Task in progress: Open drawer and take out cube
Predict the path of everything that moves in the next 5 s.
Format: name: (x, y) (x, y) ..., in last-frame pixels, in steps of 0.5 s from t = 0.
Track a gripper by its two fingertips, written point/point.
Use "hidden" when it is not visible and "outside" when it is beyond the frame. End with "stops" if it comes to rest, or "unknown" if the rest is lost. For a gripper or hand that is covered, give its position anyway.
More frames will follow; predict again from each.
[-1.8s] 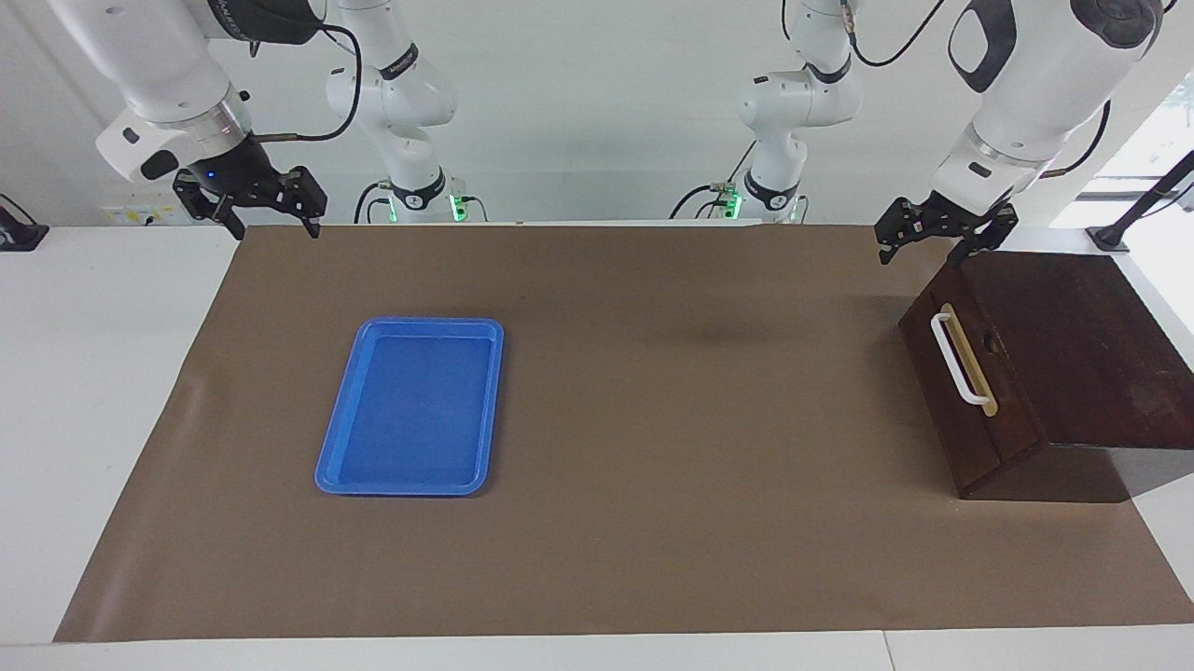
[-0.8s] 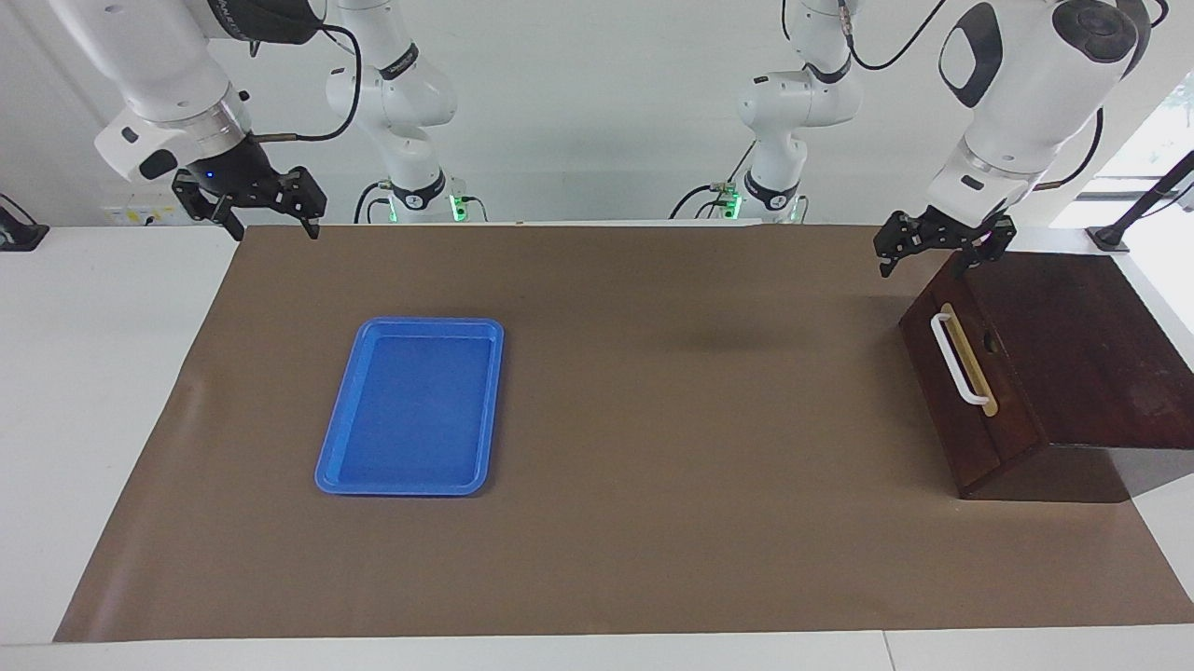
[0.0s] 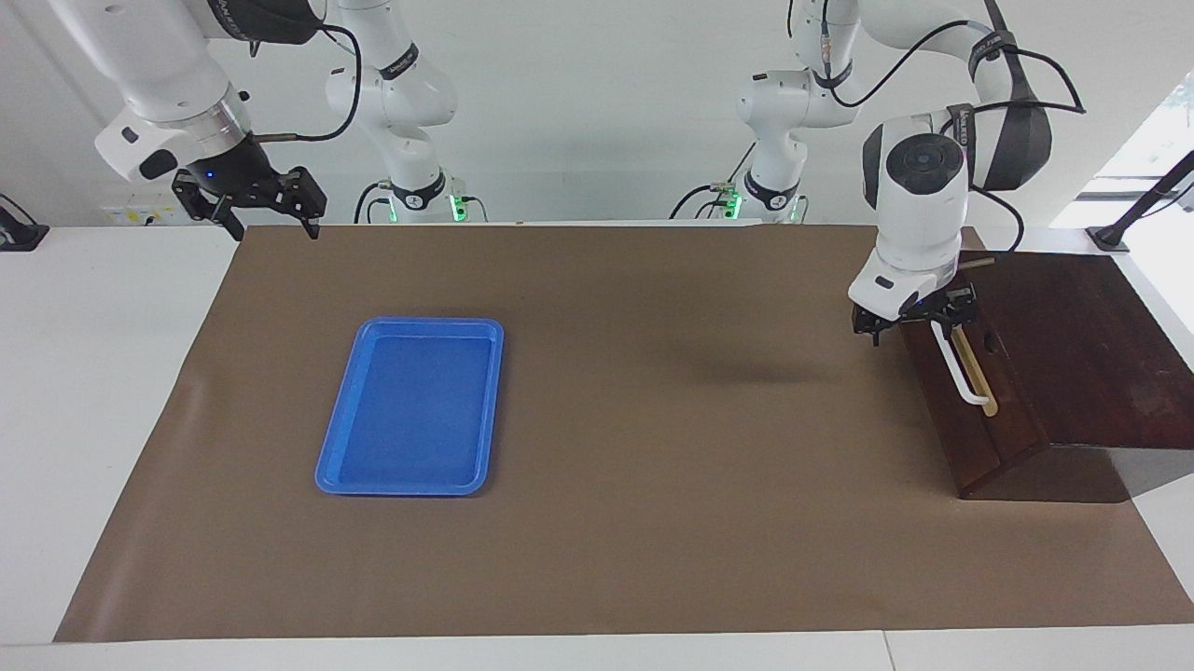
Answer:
wooden drawer with white handle: (1037, 360) (1037, 360) (1037, 360) (1037, 360) (1037, 360) (1021, 360) (995, 360) (964, 360) (950, 360) stops
yellow cube: hidden hidden hidden hidden hidden hidden (968, 350) (936, 350) (920, 350) stops
robot's left gripper: (881, 342)/(946, 335) (915, 371)/(981, 363) (918, 380)/(982, 373) (916, 383)/(979, 377) (906, 382)/(968, 378) (889, 383)/(950, 378) (862, 382)/(921, 376) (818, 376)/(876, 369) (810, 374)/(867, 367) (813, 361)/(873, 355) (860, 318)/(924, 305)
robot's right gripper: (241, 235)/(312, 234) (244, 237)/(313, 235) (271, 248)/(332, 250) (311, 246)/(360, 260) (350, 255)/(383, 283) (365, 260)/(392, 293) stops

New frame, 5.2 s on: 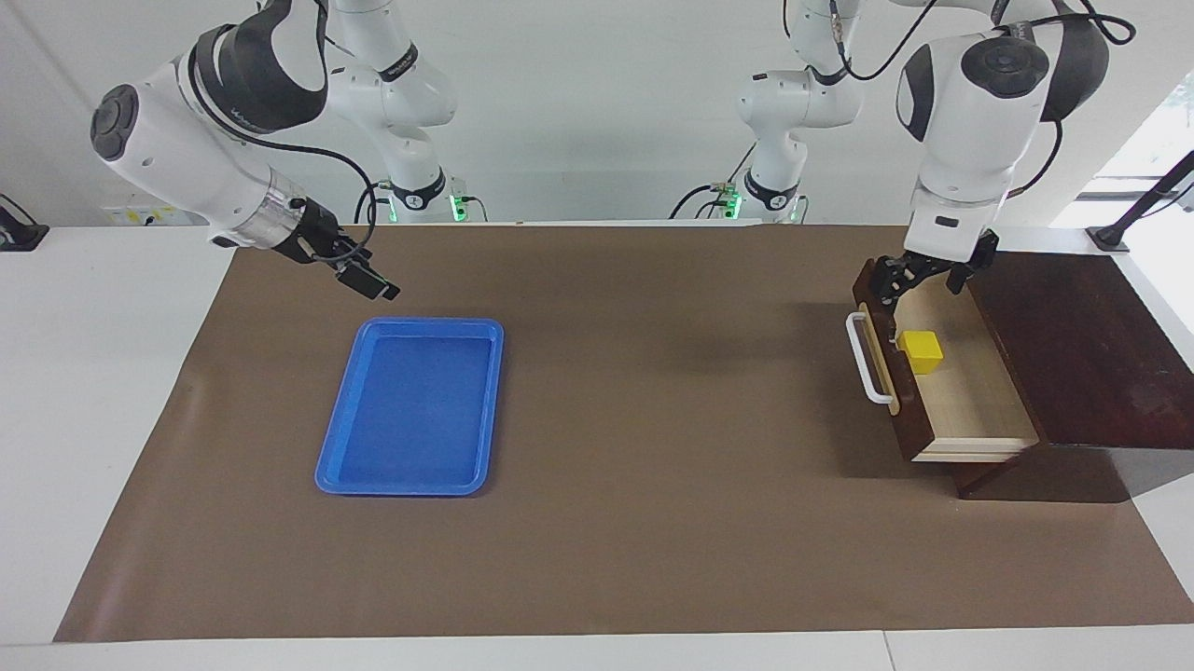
yellow cube: (920, 350) (920, 350) (920, 350) (920, 350) (920, 350) (920, 350) (920, 350) (920, 350) (928, 343) (886, 321) (779, 304)
robot's left gripper: (891, 309)/(951, 289) (950, 337)/(966, 296) (953, 358)/(945, 312) (951, 365)/(940, 318) (950, 367)/(934, 320) (946, 372)/(927, 326) (941, 372)/(924, 330) (936, 366)/(925, 340) (945, 366)/(933, 339) (927, 332)/(915, 304) (800, 319)/(787, 291)
robot's right gripper: (368, 260)/(394, 294) (370, 262)/(396, 296) (375, 265)/(400, 299) (405, 274)/(427, 312) (438, 283)/(457, 324) (482, 292)/(494, 336) (499, 296)/(505, 342) (514, 301)/(517, 348) (527, 305)/(530, 352) (536, 304)/(539, 351) (539, 303)/(542, 350)

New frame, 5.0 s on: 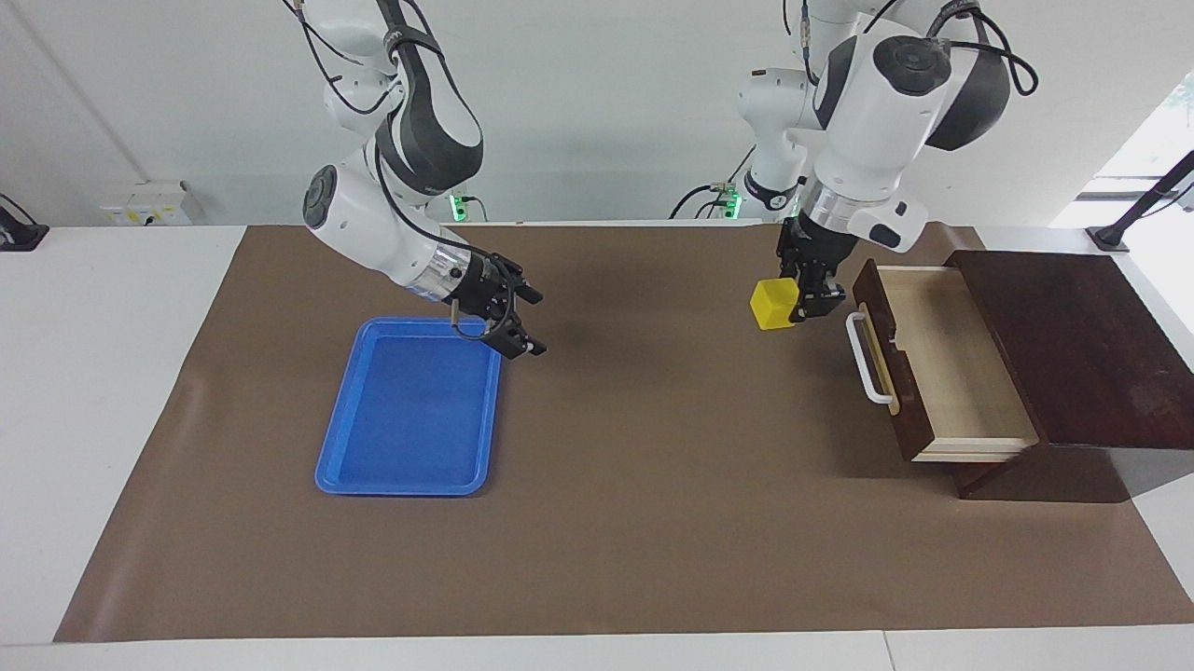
yellow cube: (774, 304) (710, 317) stops
robot's left gripper: (797, 318)/(784, 291) (732, 333)/(720, 306) stops
robot's right gripper: (540, 303)/(543, 350) (581, 310)/(590, 355) (626, 337)/(636, 385) (651, 319)/(665, 364) (653, 301)/(661, 350) (666, 292)/(675, 339) (676, 292)/(684, 337) (683, 292)/(691, 337) (679, 289)/(689, 332) (682, 289)/(690, 334) (686, 298)/(693, 343)

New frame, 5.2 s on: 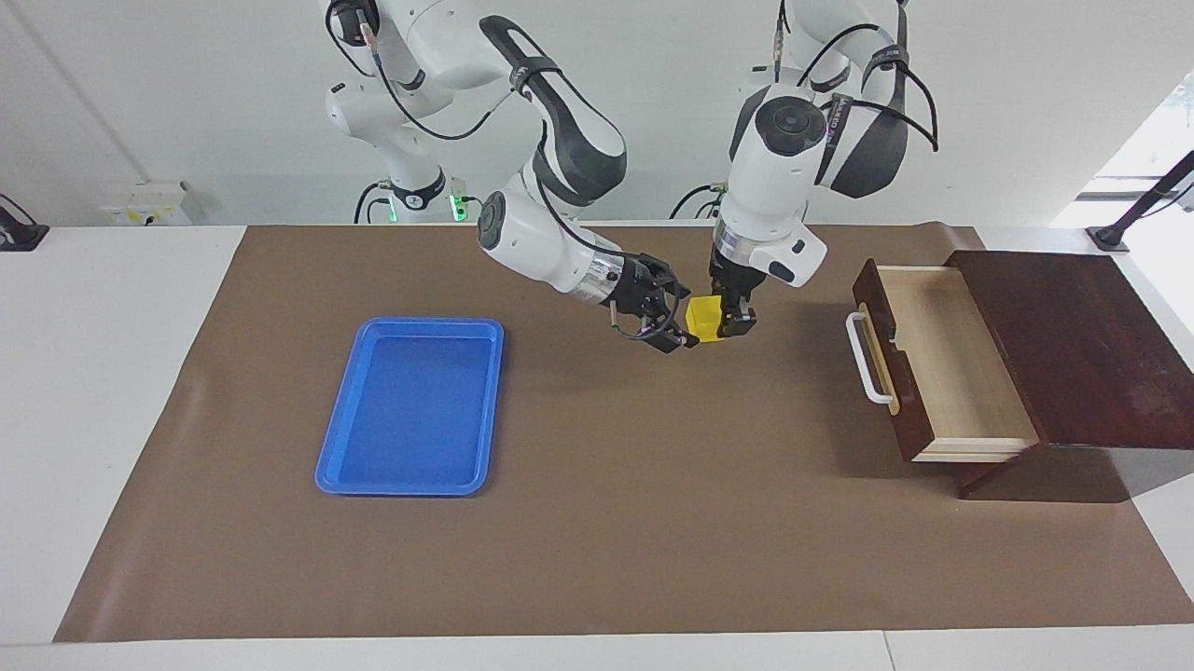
wooden drawer with white handle: (950, 360) (950, 360) (950, 360) (950, 360) (950, 360) (950, 360) (950, 360) (950, 360) (950, 360) (956, 360) (984, 360)
yellow cube: (703, 319) (703, 317) (701, 317) (701, 315) (701, 315) (703, 314) (677, 329) (595, 364) (504, 385) (465, 371) (451, 353)
robot's left gripper: (725, 335)/(717, 308) (725, 335)/(717, 308) (724, 333)/(716, 306) (723, 333)/(716, 305) (724, 333)/(716, 305) (729, 340)/(716, 297) (732, 339)/(719, 291) (768, 325)/(762, 277) (852, 338)/(843, 292) (872, 363)/(863, 320) (922, 364)/(915, 321)
robot's right gripper: (688, 297)/(696, 342) (691, 295)/(700, 340) (694, 305)/(700, 339) (695, 310)/(700, 337) (695, 310)/(700, 337) (697, 309)/(702, 336) (689, 314)/(694, 342) (572, 367)/(569, 399) (497, 381)/(494, 412) (462, 364)/(461, 391) (431, 347)/(429, 370)

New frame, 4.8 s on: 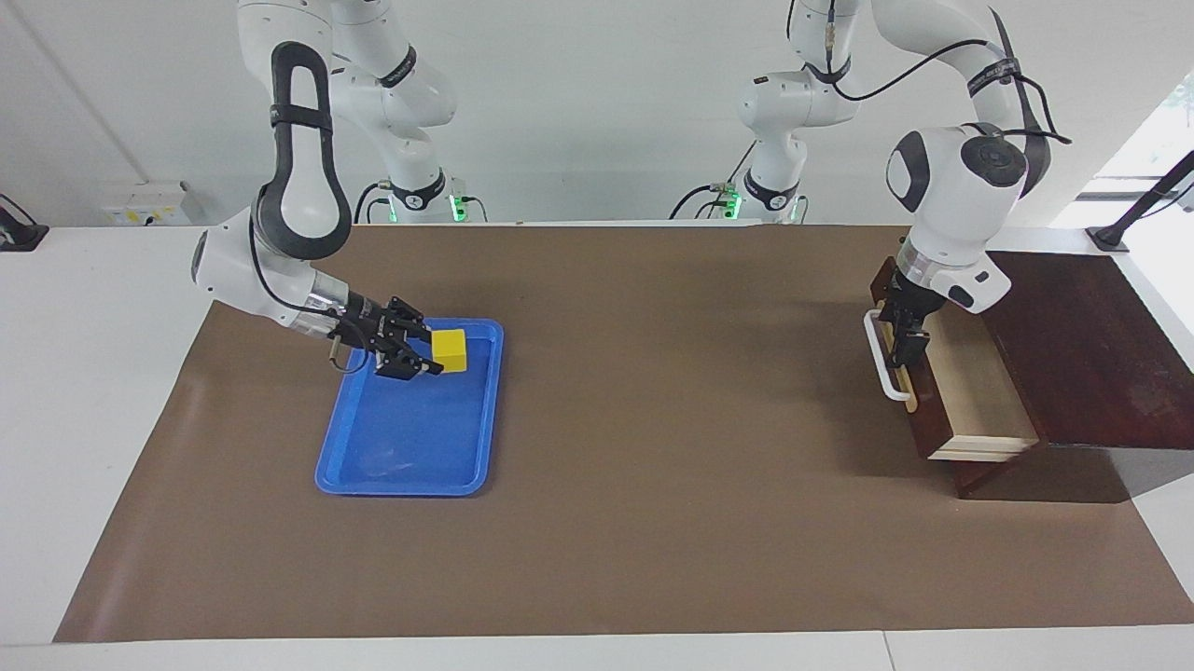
wooden drawer with white handle: (966, 360) (1014, 360) (1037, 360) stops
robot's left gripper: (894, 364)/(886, 322) (968, 359)/(956, 317) (976, 357)/(964, 315) (936, 319)/(942, 277) (935, 287)/(970, 258) (929, 281)/(981, 263) (907, 274)/(965, 263) (905, 267)/(964, 258) (901, 256)/(961, 249) (891, 257)/(950, 253) (896, 249)/(959, 246)
robot's right gripper: (444, 346)/(443, 371) (444, 356)/(439, 379) (458, 355)/(454, 377) (460, 353)/(455, 374) (461, 352)/(457, 373) (459, 348)/(454, 375) (467, 340)/(458, 377) (434, 290)/(443, 327) (334, 257)/(384, 268) (261, 253)/(332, 242) (254, 243)/(323, 232)

